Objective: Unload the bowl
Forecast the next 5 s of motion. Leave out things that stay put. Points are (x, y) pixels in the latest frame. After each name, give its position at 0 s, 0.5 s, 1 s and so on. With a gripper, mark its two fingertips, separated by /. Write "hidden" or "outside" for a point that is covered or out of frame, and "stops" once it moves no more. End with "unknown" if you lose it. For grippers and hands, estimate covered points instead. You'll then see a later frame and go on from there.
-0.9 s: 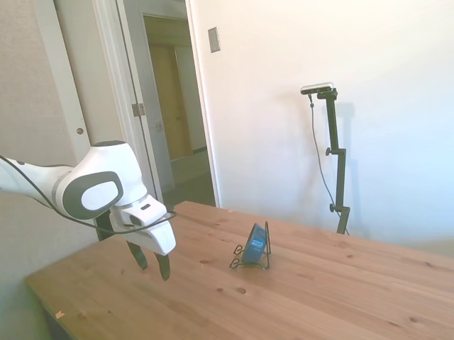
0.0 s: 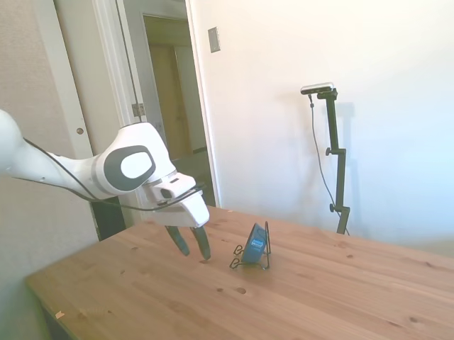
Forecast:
blue bowl: (255, 244) (255, 244) (255, 244) (255, 244) (255, 244) (255, 244) (255, 244) (254, 243) (251, 242) (247, 241) (242, 239)
gripper: (210, 254)/(191, 251) (247, 236)/(226, 239) (261, 226)/(241, 232) (261, 223)/(243, 230) (263, 223)/(245, 231) (263, 222)/(246, 230) (260, 224)/(244, 232) (260, 225)/(246, 232) (258, 227)/(250, 231) (253, 227)/(252, 228) (249, 225)/(249, 225)

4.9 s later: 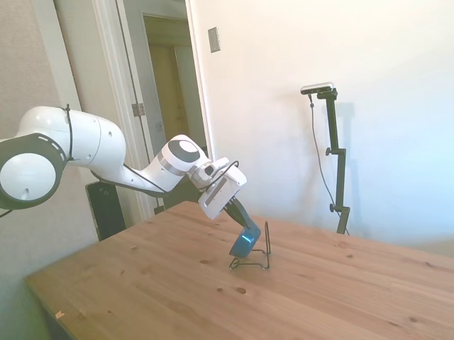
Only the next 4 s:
blue bowl: (245, 240) (230, 233) (207, 228) (180, 230) (165, 236) (161, 245) (164, 253) (168, 257) (171, 259)
gripper: (250, 226)/(250, 226) (236, 216)/(236, 216) (213, 218)/(213, 218) (181, 223)/(181, 223) (172, 232)/(172, 232) (170, 247)/(170, 247) (175, 259)/(175, 259) (180, 263)/(180, 263) (184, 263)/(179, 259)

